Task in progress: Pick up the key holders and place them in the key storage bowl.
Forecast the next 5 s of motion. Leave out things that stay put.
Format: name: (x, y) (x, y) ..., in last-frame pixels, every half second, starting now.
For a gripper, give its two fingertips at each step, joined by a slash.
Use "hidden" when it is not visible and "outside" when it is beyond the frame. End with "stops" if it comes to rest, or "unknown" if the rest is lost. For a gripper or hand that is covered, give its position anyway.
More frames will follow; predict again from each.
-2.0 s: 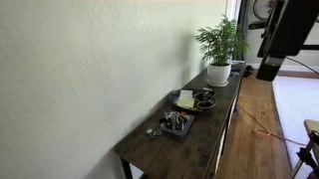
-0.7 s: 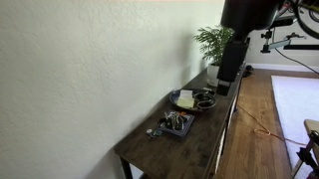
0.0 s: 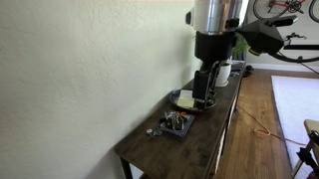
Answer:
gripper: (209, 89)/(200, 106) (208, 89)/(199, 107) (206, 99)/(197, 117) (193, 106)/(182, 122) (182, 111)/(169, 125) (177, 114)/(162, 126) (177, 114)/(162, 126) (175, 119)/(159, 131) (168, 124)/(151, 134) (162, 131)/(145, 140) (158, 133)/(142, 141)

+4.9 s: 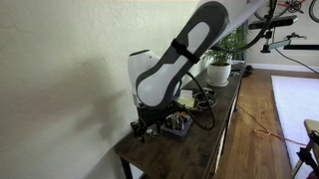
gripper: (158, 133)/(143, 141) (156, 134)/(145, 141) (153, 137)/(150, 139) (151, 136)/(149, 137) (148, 137)/(147, 138) (146, 135)/(144, 135) (152, 132)/(142, 137) (157, 127)/(140, 136) (154, 127)/(137, 136) (153, 129)/(138, 137) (150, 133)/(143, 137)

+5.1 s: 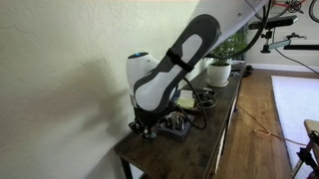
key ring with round tags: (149, 134) (149, 134) (148, 135) (147, 138) (147, 141) stops
gripper: (149, 134)/(143, 137) (147, 135)/(146, 136) (145, 134)/(144, 135) (143, 128)/(142, 129) (143, 120)/(142, 121) (149, 116)/(144, 118) (156, 119)/(143, 125) (159, 123)/(143, 133) (156, 127)/(140, 137) (154, 131)/(141, 140) (147, 137)/(142, 141)

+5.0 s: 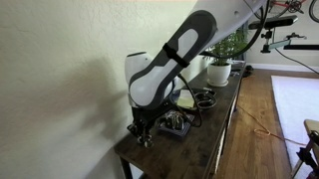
key ring with round tags: (146, 141) (143, 142) (142, 142) (140, 140) (141, 131) (145, 123) (155, 115) (165, 113) (171, 115) stops
gripper: (147, 137)/(142, 141) (145, 136)/(144, 137) (144, 137)/(143, 137) (140, 135)/(140, 136) (138, 128)/(138, 128) (142, 116)/(142, 116) (153, 108)/(152, 109) (163, 106)/(163, 106) (170, 110)/(169, 111) (171, 110)/(170, 110) (173, 110)/(172, 110)

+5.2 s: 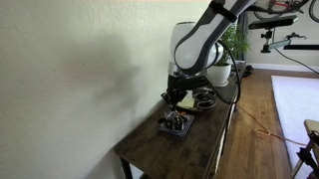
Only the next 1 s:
key ring with round tags: (172, 117) (170, 121) (168, 126)

